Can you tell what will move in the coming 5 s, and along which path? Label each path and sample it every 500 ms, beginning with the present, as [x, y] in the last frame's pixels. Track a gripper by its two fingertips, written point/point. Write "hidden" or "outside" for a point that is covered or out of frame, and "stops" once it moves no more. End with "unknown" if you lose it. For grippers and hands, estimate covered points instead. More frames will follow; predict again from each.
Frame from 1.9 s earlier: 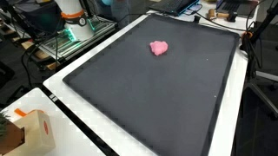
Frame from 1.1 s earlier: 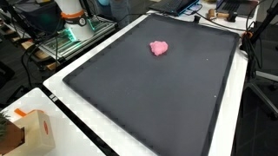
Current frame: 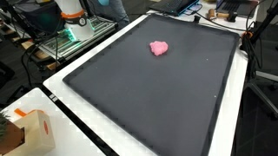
blue plastic scoop: [103, 0] [104, 0] [108, 1] [129, 4] [147, 9] [154, 18] [159, 26] [160, 26] [163, 27] [167, 28] [170, 28]
gripper: outside outside outside outside [138, 5]/outside [146, 18]/[150, 8] [152, 28]/[155, 19] [153, 28]/[155, 19] [156, 30]/[159, 21] [161, 32]/[162, 22] [163, 32]/[164, 22]

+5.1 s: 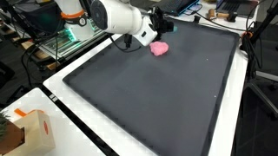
blue plastic scoop: [170, 29] [172, 31] [173, 32] [172, 33] [168, 36] [167, 36] [167, 34] [162, 32] [157, 34] [153, 43] [147, 45]
gripper: [163, 32]/[164, 22] [164, 34]/[165, 24] [166, 34]/[167, 24] [168, 30]/[170, 21] [165, 30]/[167, 24] [165, 30]/[167, 23] [167, 23]/[169, 18] [163, 14]/[166, 15] [161, 18]/[164, 21] [159, 28]/[162, 32] [155, 31]/[158, 37]

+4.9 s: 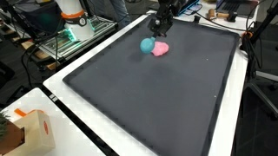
blue plastic scoop: [148, 45] [146, 47] [145, 51] [145, 53] [146, 54] [150, 54] [155, 50] [158, 39] [159, 28] [160, 24] [160, 20]
gripper: [156, 30]/[159, 35] [155, 34]/[158, 40] [155, 38]/[157, 43] [153, 40]/[156, 45] [155, 42]/[157, 47] [159, 42]/[162, 46] [161, 37]/[164, 38] [162, 28]/[165, 26] [162, 17]/[165, 13] [161, 10]/[164, 5] [160, 9]/[164, 4]

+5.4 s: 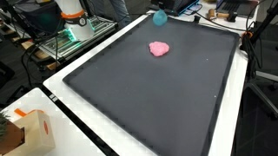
gripper: [161, 8]/[165, 2] [159, 9]/outside [158, 20]/[161, 9] [157, 33]/[160, 22] [156, 44]/[158, 34] [155, 46]/[158, 37] [154, 48]/[157, 39] stops

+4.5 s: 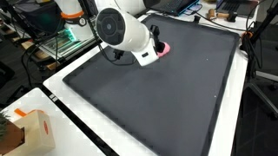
blue plastic scoop: hidden hidden hidden hidden [160, 28] [158, 20] [157, 17] [156, 20] [151, 32] [148, 43] hidden
gripper: [153, 50]/[156, 41] [152, 50]/[156, 41] [152, 48]/[156, 40] [155, 42]/[158, 33] [156, 29]/[160, 19] [156, 13]/[161, 4] [157, 7]/outside [156, 8]/[161, 2] [148, 25]/[153, 16] [142, 42]/[148, 32] [139, 50]/[144, 40]

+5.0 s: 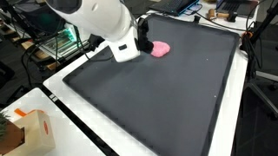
gripper: [139, 50]/[144, 40] [139, 48]/[144, 38] [141, 48]/[145, 38] [142, 50]/[145, 40] [142, 51]/[145, 42] [142, 52]/[146, 42] [145, 51]/[150, 41] [146, 51]/[152, 42] [147, 49]/[154, 41] [151, 48]/[157, 42] [154, 39]/[160, 35]

